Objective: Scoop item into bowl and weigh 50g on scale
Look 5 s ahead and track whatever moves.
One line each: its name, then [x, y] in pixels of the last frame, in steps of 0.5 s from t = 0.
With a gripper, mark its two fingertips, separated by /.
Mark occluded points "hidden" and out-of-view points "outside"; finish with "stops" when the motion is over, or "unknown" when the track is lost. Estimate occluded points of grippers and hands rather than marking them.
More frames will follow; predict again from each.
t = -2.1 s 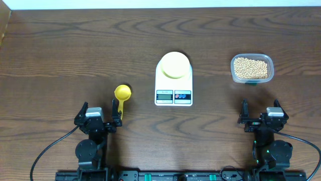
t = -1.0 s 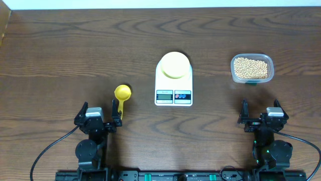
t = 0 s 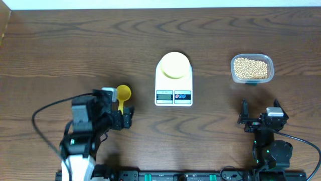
yellow measuring scoop: [122, 100] [122, 100] [123, 99] [126, 100] [128, 103] [131, 106] [132, 107] [132, 107] [133, 95] [132, 78] [126, 62]
robot's left gripper: [112, 105]/[133, 108] [109, 111]/[129, 107] [122, 104]/[131, 103] [127, 105]/[130, 104] [131, 106]/[134, 106] [130, 110]/[135, 110] [128, 117]/[138, 115] [133, 115]/[138, 114] [139, 114]/[139, 114] [139, 71]/[139, 71] [132, 59]/[132, 59]
robot's right gripper: [244, 100]/[273, 101] [244, 100]/[273, 101] [244, 100]/[273, 101] [244, 100]/[273, 101] [244, 100]/[273, 101] [244, 100]/[273, 101] [244, 100]/[273, 101] [244, 100]/[273, 101] [244, 100]/[273, 101] [244, 100]/[273, 101] [250, 95]/[282, 95]

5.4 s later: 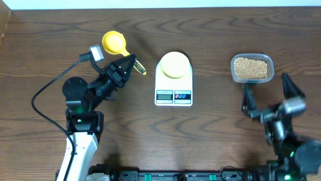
yellow measuring scoop: [121, 49] [132, 49] [142, 48] [151, 50] [152, 48] [166, 39] [199, 37] [223, 54] [244, 50] [254, 51] [254, 51]
robot's left gripper: [133, 55]/[134, 55] [146, 51]/[146, 51] [158, 52]/[158, 52] [165, 56]/[166, 56] [164, 55]/[166, 55] [165, 58]/[173, 59] [156, 68]/[170, 68] [148, 80]/[161, 79] [156, 87]/[157, 87] [171, 103]/[171, 103] [181, 98]/[181, 98]
robot's right gripper: [245, 83]/[281, 74] [210, 55]/[221, 39] [170, 60]/[169, 64] [167, 64]/[166, 65] [167, 64]/[167, 64] [178, 51]/[178, 51] [212, 49]/[212, 49] [226, 61]/[226, 61] [246, 58]/[246, 58] [255, 59]/[255, 59] [255, 60]/[255, 60]

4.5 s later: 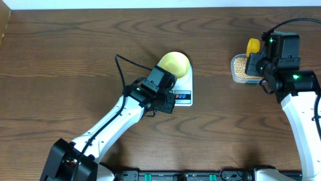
yellow measuring scoop: [254, 51] [254, 51] [254, 52] [254, 52] [254, 52] [254, 52] [253, 53] [254, 53] [254, 54] [252, 56] [250, 57]
robot's left gripper: [171, 103]/[171, 103] [181, 98]/[181, 98] [178, 94]/[178, 94] [178, 94]/[178, 94] [178, 94]/[178, 94] [177, 95]/[177, 95] [176, 96]/[177, 96] [177, 95]/[178, 96] [178, 85]/[182, 88] [98, 86]/[127, 85] [97, 86]/[125, 86]
robot's right gripper: [255, 59]/[255, 59] [255, 60]/[255, 60] [255, 60]/[255, 60] [255, 60]/[255, 60] [255, 60]/[255, 60] [255, 60]/[255, 60] [255, 61]/[255, 61] [255, 62]/[255, 62] [255, 61]/[255, 61] [253, 64]/[253, 64] [252, 65]/[252, 65]

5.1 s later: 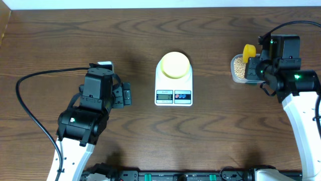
yellow measuring scoop: [250, 57] [252, 48] [256, 44] [259, 51] [262, 58] [262, 62] [262, 64] [262, 64] [262, 64] [260, 66] [257, 67]
robot's left gripper: [97, 86]/[125, 86] [97, 86]/[125, 86] [97, 86]/[125, 86] [107, 81]/[135, 83] [136, 82]/[158, 89] [135, 81]/[157, 88] [132, 82]/[155, 89] stops
robot's right gripper: [252, 64]/[252, 64] [253, 57]/[253, 57] [259, 59]/[259, 59] [274, 60]/[274, 60] [265, 63]/[265, 63] [265, 67]/[265, 67] [265, 69]/[265, 69] [265, 69]/[265, 69] [265, 69]/[265, 69] [261, 73]/[261, 73] [255, 74]/[255, 74]

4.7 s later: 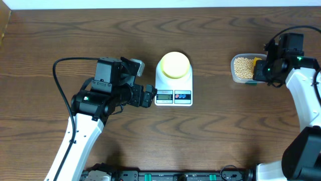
yellow measuring scoop: [258, 66] [255, 67] [254, 69] [253, 69] [256, 69] [263, 68] [268, 66] [258, 62] [234, 59] [212, 56] [192, 53]
robot's right gripper: [258, 73]/[258, 73] [255, 74]/[255, 74] [258, 78]/[258, 78] [258, 79]/[258, 79] [265, 78]/[265, 78] [272, 79]/[272, 79] [279, 79]/[279, 79] [272, 75]/[272, 75] [241, 73]/[241, 73] [226, 65]/[226, 65] [203, 61]/[203, 61]

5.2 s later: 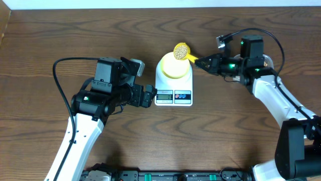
yellow measuring scoop: [186, 54] [182, 56] [183, 57] [182, 57] [180, 56] [233, 55] [266, 61] [258, 68] [252, 69] [254, 70] [262, 68]
robot's right gripper: [196, 62]/[196, 62] [188, 68]/[188, 68] [192, 66]/[192, 66] [190, 67]/[190, 67] [188, 67]/[188, 67] [236, 60]/[236, 60] [266, 72]/[266, 72] [254, 77]/[254, 77] [253, 78]/[253, 78] [260, 82]/[260, 82] [273, 80]/[273, 80]

